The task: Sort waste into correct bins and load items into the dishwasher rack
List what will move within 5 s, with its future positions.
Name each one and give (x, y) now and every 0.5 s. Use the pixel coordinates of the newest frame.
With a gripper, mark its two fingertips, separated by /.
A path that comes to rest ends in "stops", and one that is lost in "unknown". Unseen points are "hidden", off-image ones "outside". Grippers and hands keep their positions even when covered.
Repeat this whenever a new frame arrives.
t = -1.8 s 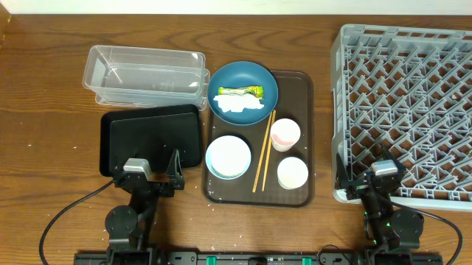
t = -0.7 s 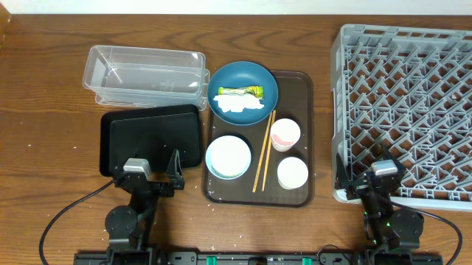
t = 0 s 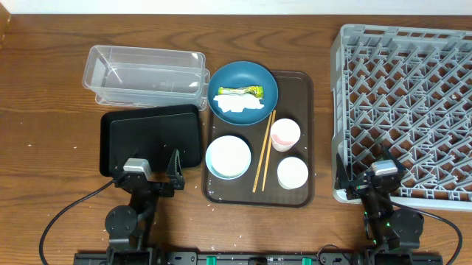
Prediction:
white cup: (293, 173) (293, 173) (293, 173) (293, 173) (293, 173) (293, 173) (293, 173) (293, 173) (288, 175) (253, 143) (257, 147)
robot's left gripper: (140, 149)/(177, 151) (148, 148)/(184, 154) (173, 149)/(203, 166) (177, 123)/(205, 131) (213, 149)/(240, 153) (247, 150)/(278, 165) (258, 156)/(280, 166) (264, 156)/(287, 167) (275, 169)/(279, 170) (237, 138)/(238, 138) (241, 140)/(242, 140)
robot's right gripper: (338, 155)/(379, 147) (327, 159)/(361, 149) (315, 171)/(343, 157) (340, 156)/(377, 151) (334, 153)/(369, 150) (334, 157)/(369, 156) (333, 158)/(367, 158) (333, 159)/(368, 159) (333, 159)/(368, 160) (333, 160)/(362, 159) (308, 165)/(326, 145)

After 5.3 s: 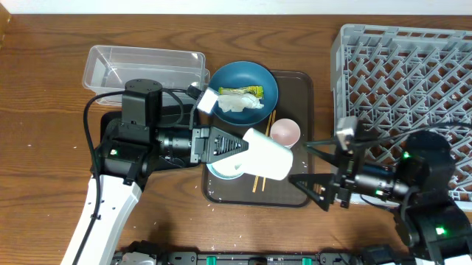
white cup: (265, 155) (282, 150) (298, 145) (324, 148) (354, 152) (383, 156) (386, 158) (386, 158) (386, 158) hidden hidden
robot's left gripper: (247, 145)/(247, 146) (249, 145)/(249, 145) (248, 140)/(253, 149) (247, 138)/(253, 147) (247, 138)/(253, 147) (246, 139)/(253, 148) (244, 149)/(267, 160) (257, 132)/(279, 139) (265, 132)/(277, 135) (265, 125)/(265, 125) (255, 118)/(256, 118)
robot's right gripper: (288, 177)/(300, 147) (267, 171)/(272, 151) (288, 165)/(300, 152) (363, 164)/(383, 171) (374, 154)/(395, 164) (372, 148)/(404, 166) (365, 125)/(397, 141) (351, 137)/(385, 149) (348, 148)/(378, 159) (348, 150)/(380, 160) (300, 150)/(324, 140)

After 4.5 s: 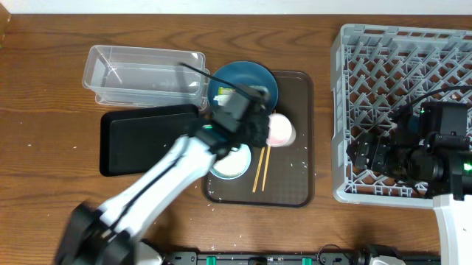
pink cup: (279, 131) (278, 130) (277, 129) (278, 132) (278, 135) (281, 133) (351, 141) (421, 154) (425, 160) (426, 159) hidden
robot's left gripper: (265, 125)/(265, 125) (255, 118)/(256, 118) (260, 129)/(260, 129) (260, 130)/(260, 131) (261, 134)/(261, 134) (261, 132)/(261, 137) (260, 127)/(263, 135) (253, 127)/(264, 130) (252, 128)/(264, 131) (247, 143)/(273, 148) (224, 144)/(254, 153)
robot's right gripper: (348, 150)/(380, 160) (300, 150)/(324, 140) (279, 153)/(294, 128) (277, 157)/(287, 127) (277, 158)/(282, 123) (278, 152)/(280, 131) (347, 138)/(366, 138) (425, 154)/(445, 170) (422, 145)/(442, 166) (404, 122)/(429, 150) (371, 126)/(403, 139)

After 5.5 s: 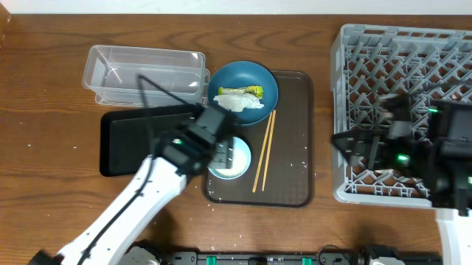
light blue bowl: (228, 158) (228, 158) (228, 158) (236, 153) (245, 148) (251, 143) (241, 141) (235, 150) (235, 151) (235, 151) hidden
white rice: (229, 157) (229, 157) (229, 157) (237, 153) (245, 148) (252, 143) (242, 142) (237, 152) (236, 152) hidden hidden
robot's left gripper: (192, 147)/(224, 150) (150, 141)/(186, 134) (149, 142)/(189, 135) (150, 142)/(190, 135) (150, 142)/(190, 135) (150, 142)/(189, 135) (161, 145)/(199, 138) (185, 152)/(218, 150) (231, 150)/(260, 159) (251, 157)/(261, 161) (238, 149)/(239, 149)
robot's right gripper: (330, 139)/(357, 138) (270, 127)/(294, 125) (241, 146)/(254, 144) (251, 149)/(251, 149) (275, 114)/(275, 114) (270, 134)/(270, 134) (258, 137)/(258, 137) (247, 147)/(258, 146) (291, 127)/(310, 131) (320, 135)/(340, 141) (323, 136)/(343, 141)

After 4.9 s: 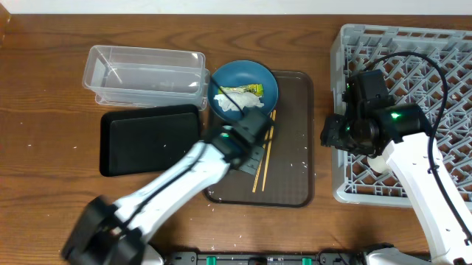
light blue bowl: hidden (176, 127) (176, 121) (176, 124) (177, 127) (177, 130) (197, 140) (218, 151) (218, 160) (226, 160) (226, 160)
white rice: hidden (170, 135) (162, 143) (162, 144) (162, 144) (162, 145) (161, 145) (160, 144) (156, 138) stops
black tray bin: (150, 140) (150, 140) (150, 140) (150, 140) (150, 140) (150, 140) (150, 140) (150, 140) (139, 137) stops
robot's left gripper: (245, 154)/(246, 155) (187, 118)/(188, 117) (171, 110)/(171, 110) (168, 109)/(168, 109) (170, 116)/(170, 116) (174, 122)/(174, 122) (183, 129)/(183, 129) (225, 152)/(226, 152) (232, 164)/(234, 165) (244, 159)/(247, 159) (228, 164)/(235, 167)
robot's right gripper: (322, 136)/(343, 141) (323, 136)/(344, 141) (323, 138)/(344, 143) (323, 138)/(344, 143) (323, 137)/(344, 142) (323, 138)/(344, 143) (323, 138)/(344, 143) (322, 137)/(343, 142) (322, 139)/(343, 144) (322, 139)/(343, 144) (306, 143)/(327, 145)

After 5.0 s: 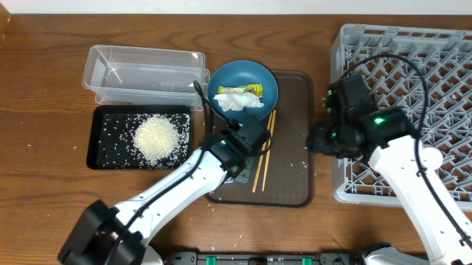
crumpled white napkin: (238, 101) (238, 101) (238, 101) (238, 101) (238, 101) (241, 102) (232, 85) (206, 63) (187, 76) (176, 83) (176, 83)
robot's left gripper: (228, 164)/(235, 167) (185, 146)/(196, 146) (195, 156)/(205, 156) (205, 144)/(218, 146) (228, 89)/(249, 97) (234, 100)/(252, 109) (239, 80)/(239, 81) (175, 66)/(187, 67) (216, 62)/(239, 73) (229, 85)/(248, 99) (236, 97)/(243, 102)
robot's right gripper: (306, 143)/(327, 145) (289, 144)/(310, 145) (292, 145)/(313, 146) (293, 146)/(314, 147) (306, 143)/(328, 148) (307, 145)/(329, 150) stops

